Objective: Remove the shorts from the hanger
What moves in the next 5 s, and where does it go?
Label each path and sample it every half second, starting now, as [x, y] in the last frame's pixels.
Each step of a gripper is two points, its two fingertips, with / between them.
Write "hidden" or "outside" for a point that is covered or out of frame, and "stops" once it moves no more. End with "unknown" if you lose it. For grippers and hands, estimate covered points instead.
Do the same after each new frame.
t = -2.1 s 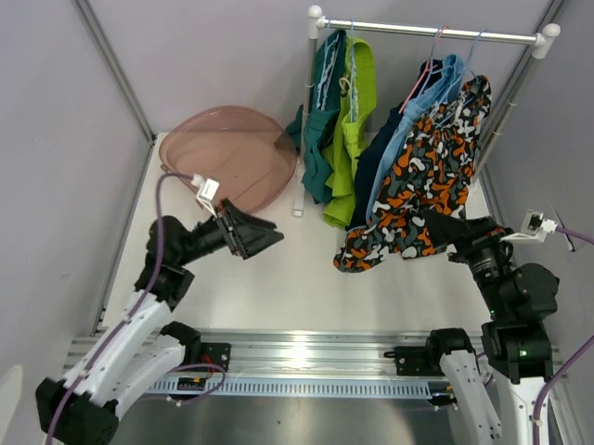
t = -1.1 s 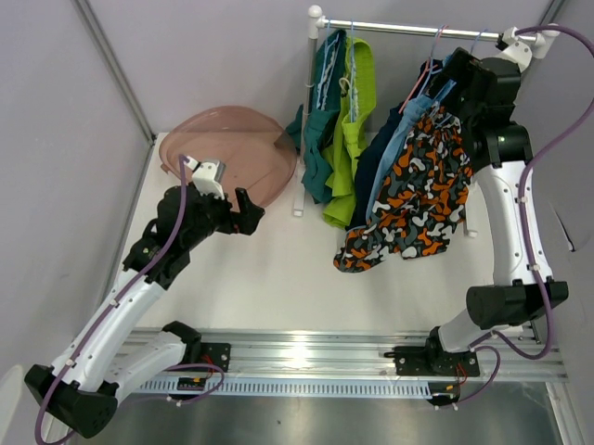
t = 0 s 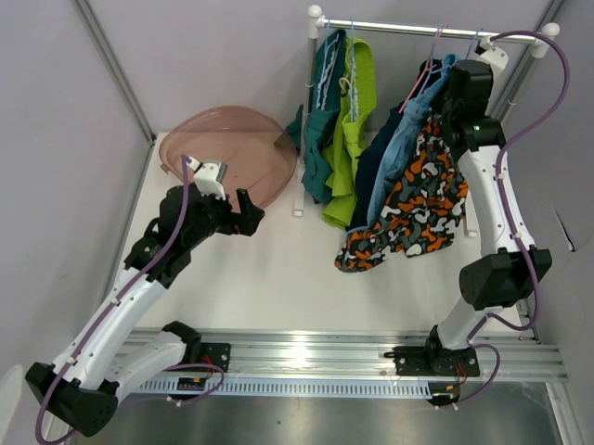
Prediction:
orange camouflage shorts: [422, 188] [425, 185] [423, 185] [423, 191] [423, 204] [424, 217] [431, 225] [440, 236] [361, 271] [243, 230] [208, 144]
blue wire hanger: [459, 91] [467, 81] [458, 89] [456, 98] [458, 109] [460, 120] [469, 142] [484, 168] [480, 121] [493, 106] [493, 111]
robot's left gripper: [232, 206]/[263, 211] [254, 201]/[283, 214] [333, 217]/[341, 256] [385, 226]/[399, 258] [426, 225]/[426, 226] [383, 285]/[383, 285] [393, 285]/[393, 285] [438, 189]/[438, 189] [357, 272]/[357, 272] [225, 151]/[225, 151] [183, 40]/[183, 40]
robot's right gripper: [444, 94]/[444, 94] [479, 71]/[479, 71] [445, 103]/[445, 103] [438, 106]/[439, 106] [447, 121]/[447, 121] [461, 122]/[462, 122] [458, 124]/[458, 124] [477, 155]/[477, 155] [460, 119]/[460, 119] [491, 94]/[491, 94] [477, 108]/[477, 108]

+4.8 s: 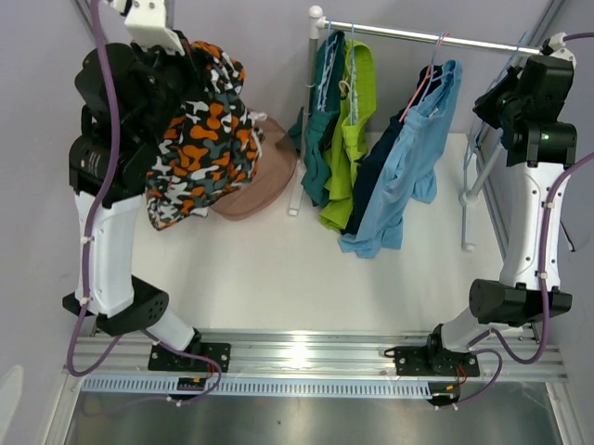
orange camouflage shorts: [202, 139] [217, 152] [233, 164] stops
robot's left gripper: [202, 52]/[202, 52] [219, 77]/[219, 77] [217, 126]/[247, 119] [196, 112]/[230, 108] [201, 134]/[235, 132] [202, 153]/[236, 152] [209, 152]/[242, 153] [212, 153]/[245, 155] [216, 152]/[249, 154] [219, 153]/[251, 156] [220, 156]/[253, 159]
robot's right gripper: [481, 101]/[481, 101] [475, 112]/[475, 112] [477, 113]/[477, 113] [461, 114]/[490, 135] [479, 104]/[509, 127] [419, 102]/[429, 108] [424, 98]/[434, 104] [422, 93]/[431, 98] [421, 93]/[431, 99] [417, 91]/[425, 97] [417, 93]/[423, 98]

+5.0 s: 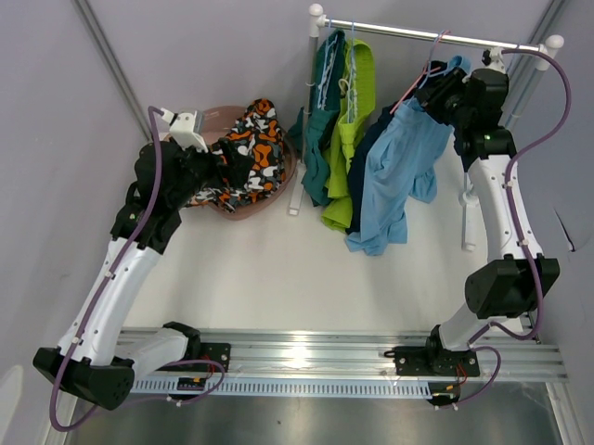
light blue shorts: [407, 160] [411, 162] [410, 164] [409, 164] [409, 164] [409, 164] [409, 164] [409, 163] [408, 161] [417, 166] [433, 172]
navy shorts: [385, 151] [392, 156] [390, 156] [390, 156] [390, 156] [390, 156] [390, 156] [390, 155] [388, 153] [399, 160] [411, 164]
blue wire hanger: [492, 111] [488, 111] [495, 113] [493, 110] [492, 111] [495, 112] [496, 113] [491, 113] [486, 110] [500, 115] [505, 120]
blue wire hanger: [432, 78] [432, 82] [431, 84] [431, 84] [431, 84] [431, 84] [431, 84] [431, 82] [432, 79] [452, 87] [466, 92]
pink wire hanger: [420, 79] [424, 82] [423, 83] [423, 83] [423, 83] [423, 83] [423, 83] [423, 81] [422, 79] [436, 89] [449, 94]
robot's left gripper: [220, 156]/[253, 159] [221, 156]/[253, 159] [222, 159]/[254, 161] [225, 159]/[257, 162] [226, 162]/[257, 165] [225, 162]/[257, 165] [226, 163]/[258, 166] [226, 163]/[258, 166] [225, 163]/[257, 166] [279, 175]/[304, 193] [322, 176]/[342, 201]
robot's right gripper: [416, 93]/[423, 98] [412, 94]/[415, 97] [416, 91]/[434, 111] [432, 94]/[442, 106] [424, 97]/[434, 109] [426, 95]/[434, 106] [424, 93]/[433, 102] [421, 93]/[425, 98] [417, 89]/[417, 89] [436, 98]/[436, 98] [450, 106]/[450, 106]

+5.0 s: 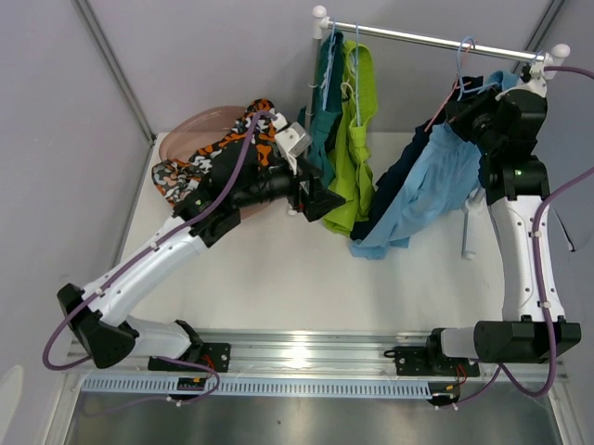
light blue shorts: [434, 172] [415, 173] [410, 169] [416, 172] [430, 165] [427, 169] [425, 173] [401, 202] [394, 211] [393, 231] [284, 239]
blue wire hanger: [467, 93] [434, 93] [439, 77] [462, 77] [475, 67] [468, 75] [464, 77] [442, 93] [441, 109] [448, 124] [457, 109]
robot's left gripper: [324, 174]/[345, 199] [368, 180]/[380, 212] [379, 201]/[392, 233] [374, 231]/[374, 231] [315, 278]/[332, 309] [345, 184]/[376, 219] [405, 230]/[405, 230] [344, 300]/[344, 300] [356, 270]/[356, 270] [389, 213]/[389, 213] [252, 159]/[252, 159]
robot's right gripper: [449, 106]/[449, 106] [412, 102]/[413, 102] [419, 87]/[419, 87] [442, 85]/[442, 85] [456, 63]/[456, 63] [450, 86]/[450, 86] [444, 86]/[444, 86] [438, 80]/[438, 80] [438, 99]/[438, 99] [451, 94]/[451, 94] [455, 94]/[455, 94]

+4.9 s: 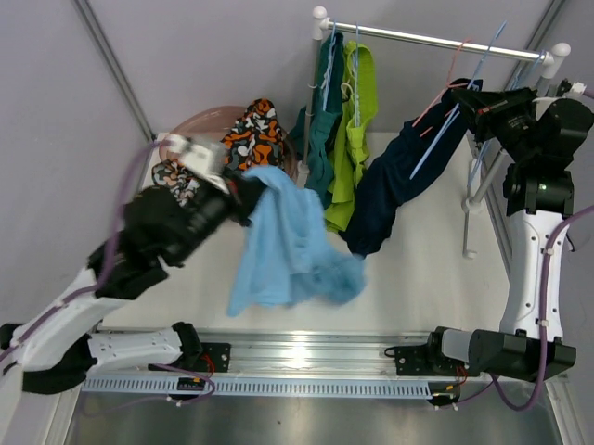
orange camouflage shorts: [227, 165] [234, 160] stops
light blue shorts: [289, 246] [244, 180] [229, 165] [235, 184] stops
blue wire hanger: [504, 119] [505, 119] [508, 119] [509, 119] [509, 119] [508, 119] [503, 118] [491, 117] [497, 117] [502, 118] [506, 119]
blue wire hanger: [456, 109] [469, 108] [474, 109] [472, 113] [480, 112] [470, 108] [456, 115] [462, 114] [454, 116] [458, 116] [468, 116]
robot's left gripper: [274, 177]/[274, 177] [229, 89]/[230, 89] [200, 62]/[200, 62] [206, 110]/[231, 102] [196, 119]/[226, 109] [183, 114]/[216, 107] [188, 120]/[220, 113] [193, 127]/[224, 120] stops
robot's right gripper: [455, 91]/[455, 91] [472, 87]/[472, 87] [472, 94]/[471, 94] [467, 104]/[467, 104] [472, 90]/[467, 121] [460, 67]/[468, 100] [459, 99]/[483, 130] [447, 49]/[466, 78] [403, 77]/[423, 102] [405, 91]/[425, 116] [429, 86]/[449, 112]

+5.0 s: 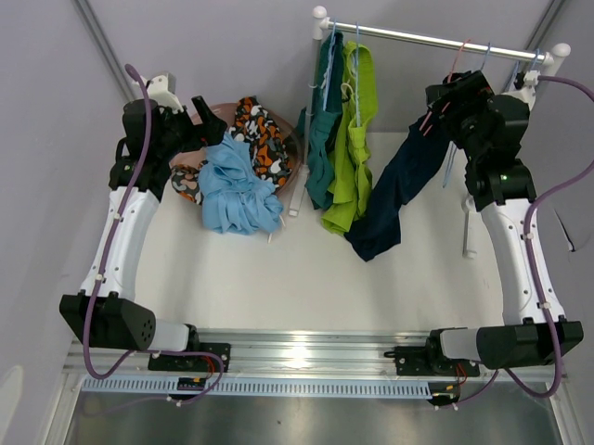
navy shorts: [408, 172] [407, 172] [400, 168] [398, 161] [400, 162] [407, 166] [395, 185] [391, 189] [390, 198] [250, 196] [177, 151]
pink wire hanger: [445, 95] [445, 94] [433, 87] [436, 74] [442, 78] [449, 84] [439, 101] [427, 120] [411, 134] [418, 120] [432, 110]
robot's left gripper: [194, 130]/[225, 123] [194, 130]/[225, 124] [219, 129]/[236, 129] [293, 145]/[311, 170] [354, 194]/[361, 225] [385, 190]/[394, 209] [365, 248]/[365, 248] [362, 247]/[362, 247] [384, 150]/[384, 150] [248, 126]/[249, 126] [202, 53]/[202, 53]
robot's right gripper: [430, 88]/[449, 115] [414, 94]/[432, 118] [402, 96]/[402, 97] [407, 79]/[407, 80] [408, 87]/[408, 87] [414, 93]/[414, 94] [418, 92]/[418, 93] [416, 97]/[416, 97] [379, 127]/[379, 127] [398, 107]/[398, 107] [408, 104]/[408, 104]

